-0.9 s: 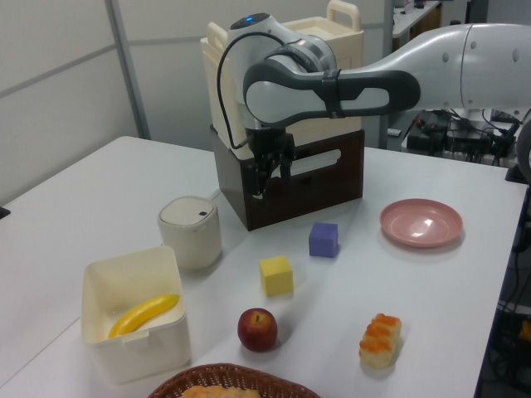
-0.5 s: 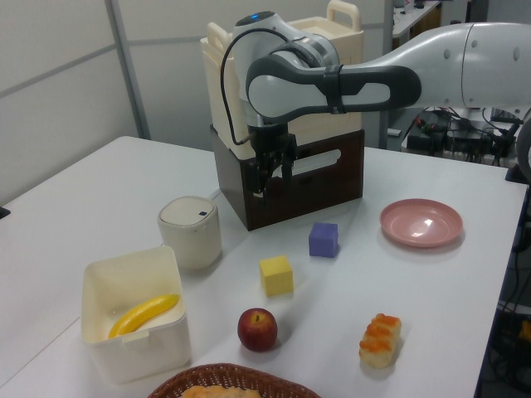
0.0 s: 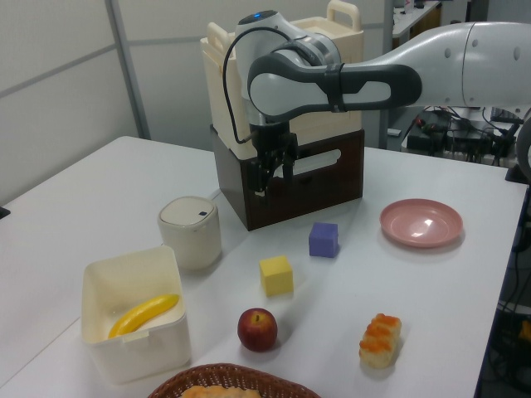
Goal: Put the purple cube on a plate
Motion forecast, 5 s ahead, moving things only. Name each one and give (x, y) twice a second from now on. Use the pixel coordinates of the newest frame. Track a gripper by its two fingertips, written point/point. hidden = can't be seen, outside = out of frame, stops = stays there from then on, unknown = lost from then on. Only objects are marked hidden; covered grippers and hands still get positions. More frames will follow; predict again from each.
purple cube: (324, 240) (324, 240) (324, 240) (324, 240) (324, 240) (324, 240) (324, 240) (324, 238) (324, 212) (347, 189) (392, 190)
gripper: (288, 182)/(266, 203) (288, 178)/(265, 199) (302, 167)/(279, 187) (301, 169)/(280, 190) (316, 176)/(298, 198) (344, 196)/(331, 215) (338, 215)/(326, 235) (328, 226)/(318, 243) (323, 207)/(315, 220) (343, 173)/(337, 185) (399, 178)/(394, 189)

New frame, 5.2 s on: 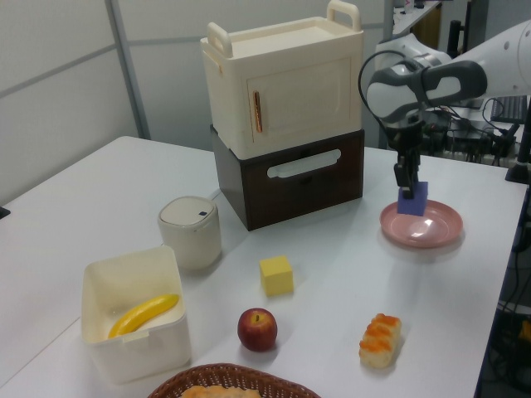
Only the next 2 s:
purple cube: (412, 198) (419, 212) stops
gripper: (415, 187)/(410, 197) (419, 201)/(415, 213) (399, 159)/(392, 178) (347, 158)/(340, 181) (308, 178)/(291, 199)

